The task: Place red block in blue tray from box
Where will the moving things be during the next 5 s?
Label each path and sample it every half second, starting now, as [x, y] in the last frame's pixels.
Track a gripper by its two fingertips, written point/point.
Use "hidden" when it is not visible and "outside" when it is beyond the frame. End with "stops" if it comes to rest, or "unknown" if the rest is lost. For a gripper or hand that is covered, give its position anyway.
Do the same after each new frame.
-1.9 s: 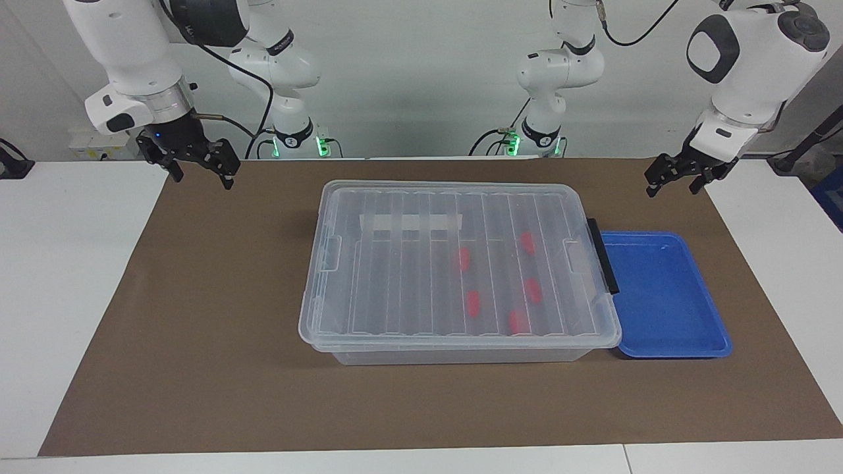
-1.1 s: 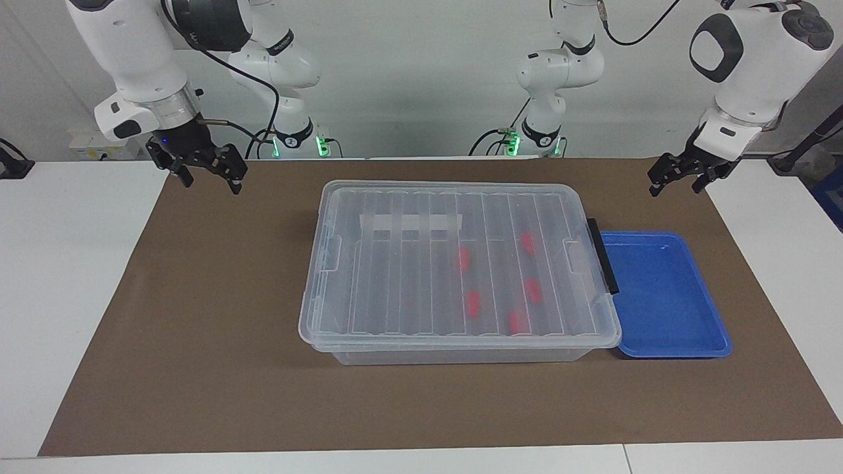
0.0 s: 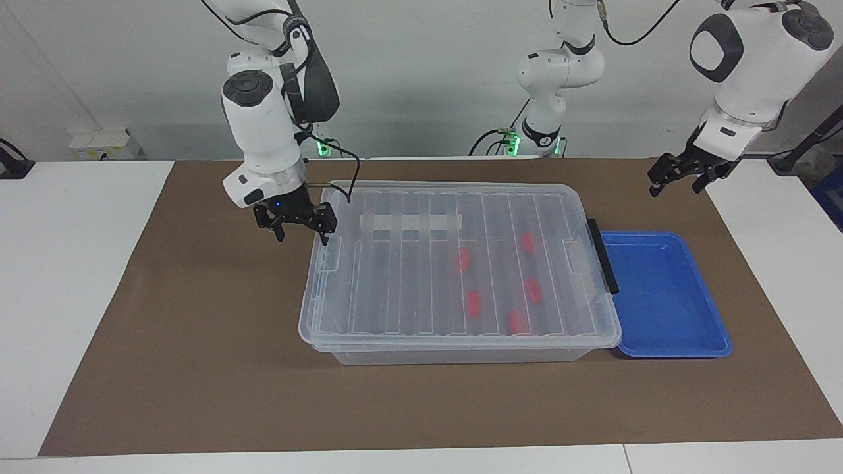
clear plastic lid: [457, 262] [453, 262] [414, 262] [367, 262] [343, 262] [338, 262] [331, 262] stops
robot's left gripper: [657, 193]/[696, 189] [657, 192]/[697, 189] [655, 191]/[696, 188] [631, 194]/[673, 192] [563, 205]/[603, 199] [522, 244]/[559, 238] [518, 251]/[553, 245] [510, 267]/[544, 261] [506, 288]/[539, 283] [508, 292]/[539, 286] [517, 293]/[531, 290]
robot's right gripper: [283, 239]/[324, 242] [282, 237]/[322, 239] [241, 239]/[282, 241] [194, 241]/[236, 239] [176, 241]/[218, 238] [171, 242]/[214, 238] [161, 241]/[205, 237] [154, 232]/[199, 230] [188, 207]/[233, 210] [198, 189]/[244, 197] [196, 184]/[242, 192]

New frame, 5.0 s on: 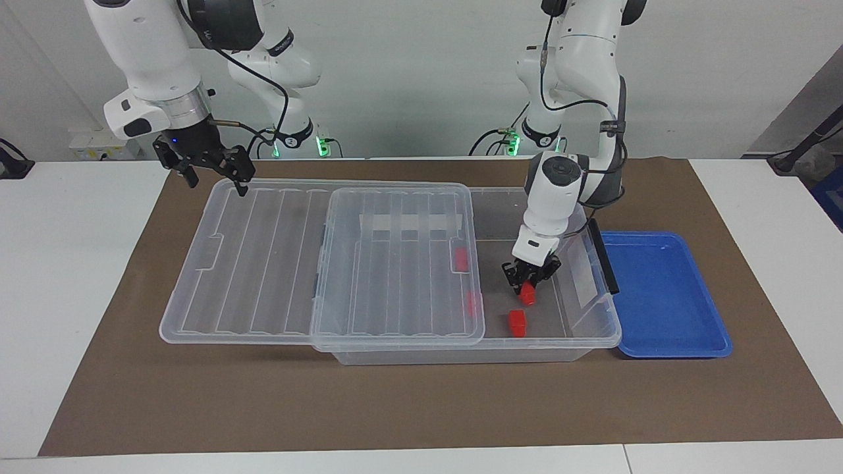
clear plastic lid: [329, 262] [329, 262] [329, 262] [329, 262] [329, 262] [330, 262] [359, 262] [399, 262] [430, 262] [447, 262] [453, 262]
red block: [527, 292] [531, 286] [548, 250] [614, 221] [675, 232] [667, 265] [658, 284] [654, 292] stops
robot's left gripper: [518, 293]/[531, 291] [521, 289]/[532, 286] [537, 249]/[549, 244] [605, 215]/[619, 211] [667, 227]/[681, 226] [657, 263]/[671, 262] [649, 283]/[662, 282] [646, 290]/[658, 289] [647, 281]/[681, 280] [669, 223]/[711, 222] [692, 146]/[738, 144]
robot's right gripper: [196, 184]/[242, 192] [196, 184]/[242, 192] [194, 185]/[239, 193] [180, 202]/[208, 209] [173, 227]/[174, 227] [185, 241]/[185, 241] [215, 244]/[215, 244] [257, 243]/[258, 243] [287, 239]/[288, 239] [304, 239]/[305, 239] [309, 238]/[309, 238]

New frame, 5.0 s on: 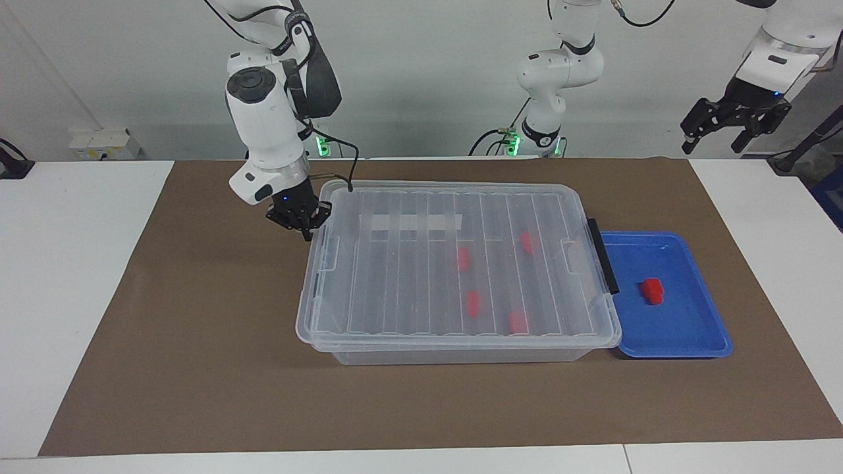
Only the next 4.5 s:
robot's left gripper: [691, 149]/[737, 147] [683, 151]/[730, 150] [650, 155]/[698, 157] [653, 151]/[701, 153] stops
robot's right gripper: [309, 238]/[309, 238] [313, 237]/[313, 237] [308, 236]/[308, 236] [249, 221]/[269, 223] [202, 198]/[244, 205] [187, 181]/[232, 189] [189, 175]/[233, 184] stops

